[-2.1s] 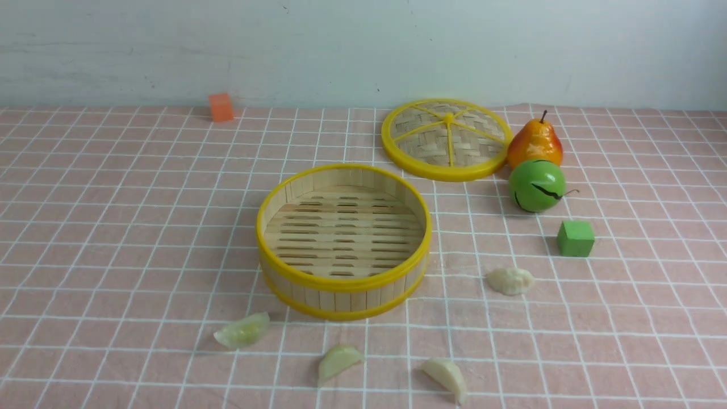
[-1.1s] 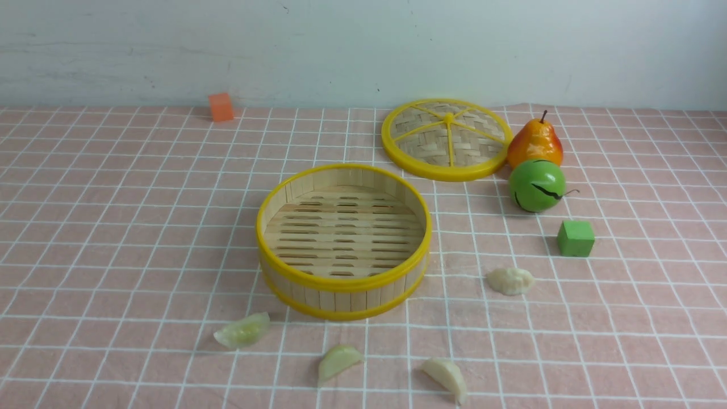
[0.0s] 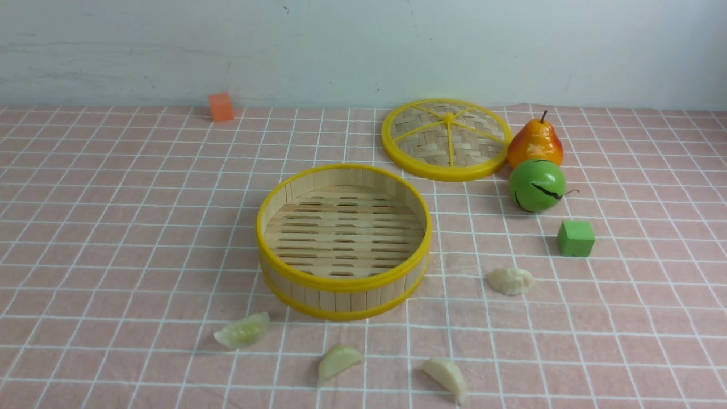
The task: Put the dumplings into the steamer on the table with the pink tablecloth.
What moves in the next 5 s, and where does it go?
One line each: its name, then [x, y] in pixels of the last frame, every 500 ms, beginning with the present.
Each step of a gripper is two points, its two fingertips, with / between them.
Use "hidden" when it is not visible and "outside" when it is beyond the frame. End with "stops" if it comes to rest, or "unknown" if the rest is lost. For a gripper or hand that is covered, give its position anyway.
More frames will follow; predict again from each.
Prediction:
pale green dumpling: [243, 331] [243, 331] [243, 331] [243, 331] [243, 331] [243, 331] [243, 331] [243, 331] [243, 333] [287, 285] [342, 225]
robot's left gripper: outside outside outside outside outside/[39, 402] outside/[13, 371] [74, 375]/[74, 375] [191, 300]/[220, 315] [232, 304]/[265, 329] [236, 325]/[258, 337] [380, 182]/[402, 184]
robot's right gripper: outside outside outside outside outside outside [649, 361]/[649, 361] outside outside outside outside

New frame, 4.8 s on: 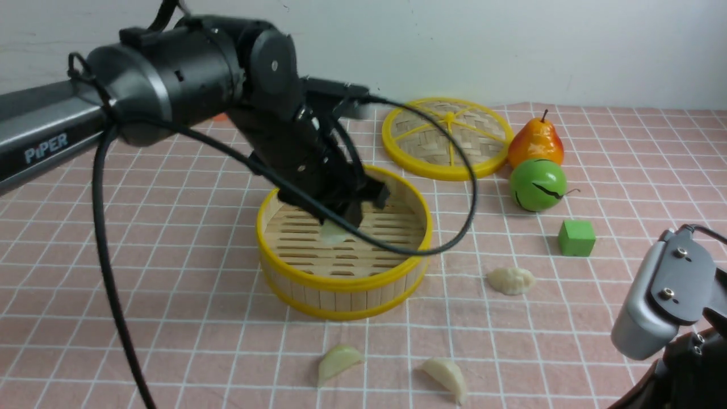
pale green dumpling: [337, 228] [347, 221] [357, 213] [363, 209] stops
pale green dumpling: [338, 362] [338, 362] [338, 362] [339, 363] [339, 365] [335, 346] [324, 298] [313, 249] [309, 229] stops
robot's left gripper: [325, 225]/[349, 233] [361, 208]/[380, 212] [336, 172]/[386, 179] [325, 274]/[377, 303] [325, 340]/[364, 374] [331, 320]/[351, 334] [296, 193]/[317, 198] [298, 220]/[323, 225] [245, 78]/[291, 83] [153, 28]/[166, 29] outside
robot's right gripper: outside outside outside outside outside outside outside/[574, 402] [564, 390]/[570, 381] [512, 316]/[520, 306] [440, 372]/[466, 337] [428, 380]/[439, 365]

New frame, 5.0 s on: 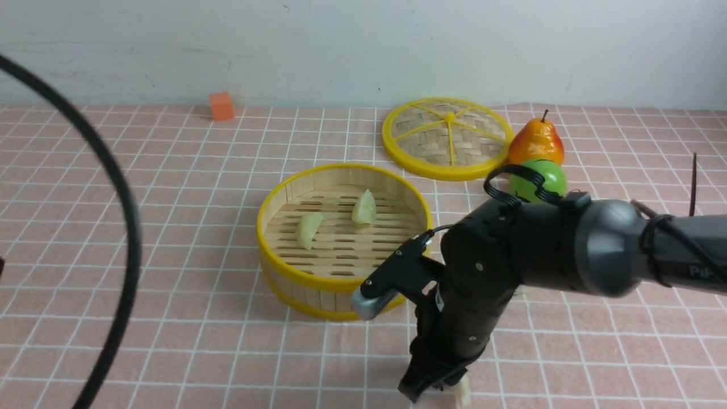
white crescent dumpling: [456, 385] [375, 225] [333, 261] stops
white pleated dumpling: hidden [510, 281] [510, 281] [510, 281] [511, 282] [517, 287] [502, 279] [413, 235] [366, 250] stops
robot's right gripper: [428, 380]/[439, 365] [350, 219]/[366, 206] [312, 259]/[330, 245] [350, 215]/[386, 180] [526, 265]/[545, 235] [503, 279]/[514, 257] [508, 301]/[516, 286] [368, 224]/[381, 211] [348, 251]/[365, 241] [385, 205]/[410, 186] [503, 196]/[503, 196]

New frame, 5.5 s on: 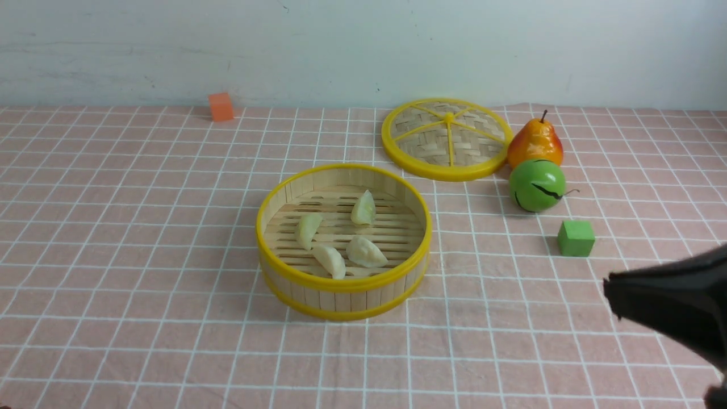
robot's right gripper: [606, 290]/[607, 290] [669, 324]/[669, 324] outside outside outside outside outside stops

